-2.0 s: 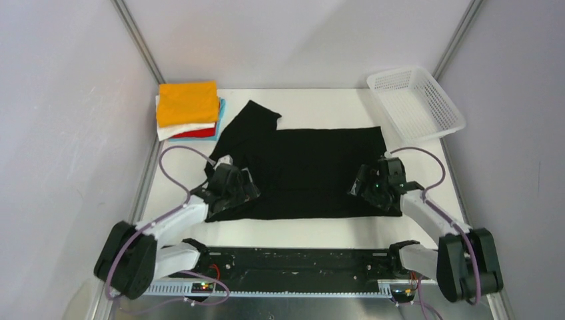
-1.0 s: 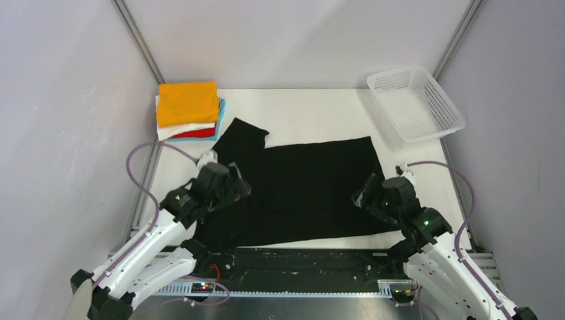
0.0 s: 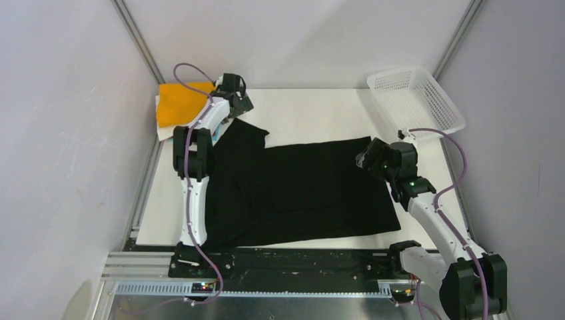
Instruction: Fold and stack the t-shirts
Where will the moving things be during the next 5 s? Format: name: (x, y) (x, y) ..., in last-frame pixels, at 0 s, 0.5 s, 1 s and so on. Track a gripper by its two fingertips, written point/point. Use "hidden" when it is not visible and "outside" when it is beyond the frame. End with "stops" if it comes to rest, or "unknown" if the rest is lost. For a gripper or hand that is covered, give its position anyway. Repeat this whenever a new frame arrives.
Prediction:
black t-shirt: (288, 190) (288, 190) (288, 190) (288, 190) (288, 190) (288, 190) (288, 191) (288, 191) (289, 194) (292, 202) (294, 207)
robot's left gripper: (229, 120)/(247, 110) (236, 124)/(251, 113) (238, 131)/(245, 127) (241, 133)/(241, 133) (240, 134)/(240, 134) (240, 134)/(240, 134) (240, 134)/(240, 134) (238, 131)/(238, 131) (238, 141)/(238, 141) (231, 174)/(231, 174) (224, 188)/(224, 188)
robot's right gripper: (358, 157)/(379, 168) (357, 158)/(378, 169) (358, 157)/(378, 168) (354, 153)/(377, 161) (342, 127)/(365, 131) (355, 138)/(377, 141) (364, 144)/(371, 146) (366, 144)/(366, 144) (365, 144)/(365, 144) (372, 159)/(372, 159) (379, 167)/(379, 167)

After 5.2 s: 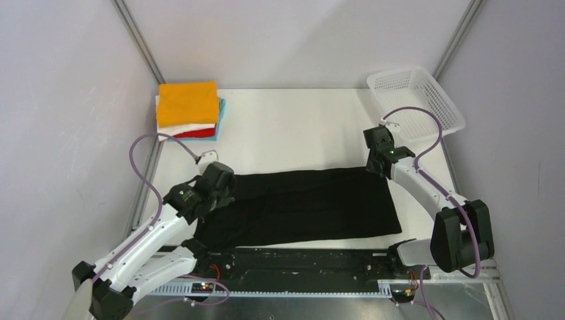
black t-shirt: (294, 208) (294, 208) (294, 208) (301, 195) (315, 174) (304, 168) (300, 166) (300, 166) (300, 166) (300, 167) (300, 171)
robot's left gripper: (225, 195)/(225, 195) (229, 238)/(247, 236) (232, 210)/(257, 202) (236, 207)/(256, 193) (271, 130)/(286, 115) (288, 108)/(296, 92) (288, 104)/(298, 88) (274, 150)/(295, 149) (256, 237)/(272, 235) (276, 240)/(276, 240) (272, 248)/(272, 248)
robot's right gripper: (378, 167)/(378, 167) (381, 187)/(399, 193) (348, 173)/(372, 180) (329, 180)/(350, 185) (327, 193)/(348, 199) (289, 210)/(307, 212) (298, 190)/(317, 189) (335, 208)/(357, 212) (339, 226)/(355, 231) (341, 227)/(348, 229) (342, 241)/(342, 241)

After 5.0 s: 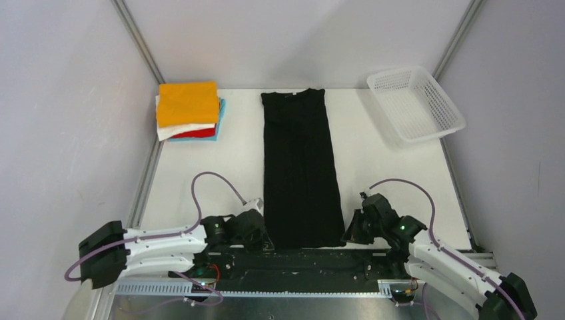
black t-shirt: (300, 171) (299, 167) (298, 154) (298, 147) (298, 141) (298, 141) (298, 141) (298, 141) (298, 141) (298, 142) (301, 162)
robot's left gripper: (273, 247)/(273, 247) (278, 232)/(278, 232) (271, 175)/(271, 175) (272, 146)/(272, 146) (268, 143)/(268, 143) (253, 136)/(273, 129) (249, 183)/(270, 176) (263, 184)/(270, 180) (264, 184)/(264, 184) (263, 184)/(263, 184) (265, 202)/(265, 202)
robot's right gripper: (342, 239)/(342, 239) (338, 236)/(338, 236) (332, 181)/(332, 181) (332, 148)/(332, 148) (330, 140)/(330, 140) (326, 132)/(343, 142) (330, 171)/(349, 180) (328, 176)/(343, 184) (327, 175)/(339, 182) (330, 181)/(333, 183) (334, 202)/(334, 202)

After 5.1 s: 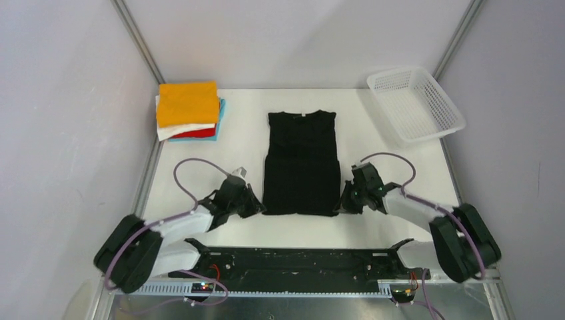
black t-shirt: (302, 164) (305, 197) (304, 178) (302, 163) (302, 158) (303, 153) (304, 149) (304, 149) (303, 170) (301, 203) (302, 208)
robot's left gripper: (265, 209)/(265, 209) (264, 243)/(264, 243) (266, 198)/(266, 198) (258, 147)/(258, 147) (264, 126)/(264, 126) (270, 122)/(270, 122) (265, 112)/(284, 106) (284, 124)/(301, 117) (272, 158)/(291, 150) (262, 187)/(284, 183) (248, 210)/(270, 203)
robot's right gripper: (334, 210)/(334, 210) (338, 247)/(338, 247) (338, 204)/(338, 204) (340, 159)/(340, 159) (341, 144)/(341, 144) (339, 136)/(339, 136) (327, 114)/(344, 124) (311, 127)/(325, 137) (308, 159)/(323, 168) (312, 190)/(332, 196) (349, 175)/(369, 186)

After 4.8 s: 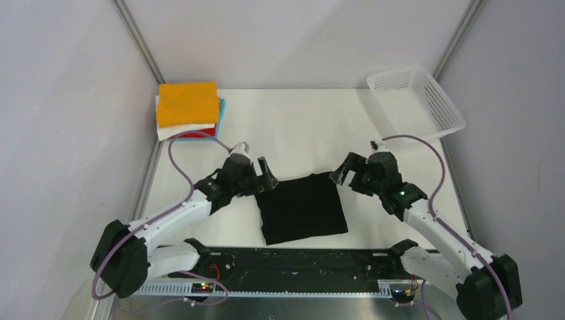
black t-shirt: (301, 209) (303, 208) (292, 195) (254, 148) (221, 114) (208, 101) (205, 93) (200, 87) (194, 95) (189, 99) (185, 100)
robot's left gripper: (255, 187)/(276, 181) (263, 207)/(278, 202) (269, 180)/(269, 180) (236, 127)/(236, 127) (206, 88)/(206, 88) (203, 74)/(203, 74) (196, 63)/(196, 63) (191, 57)/(191, 57) (178, 65)/(178, 65) (168, 77)/(168, 77) (155, 84)/(161, 85)
robot's right gripper: (331, 175)/(352, 183) (354, 178)/(374, 191) (356, 179)/(377, 191) (360, 180)/(382, 190) (361, 183)/(383, 194) stops

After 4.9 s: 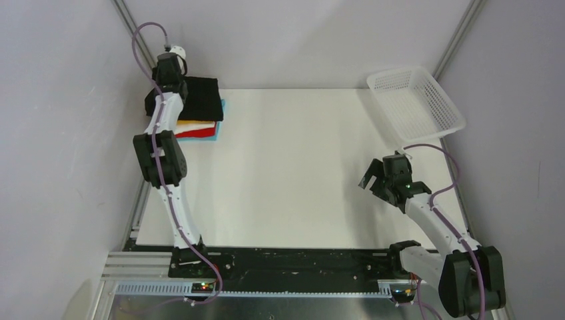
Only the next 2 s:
robot's left gripper: (158, 83)/(158, 83) (144, 87)/(168, 89) (155, 80)/(183, 74) (196, 157)/(218, 148) unknown

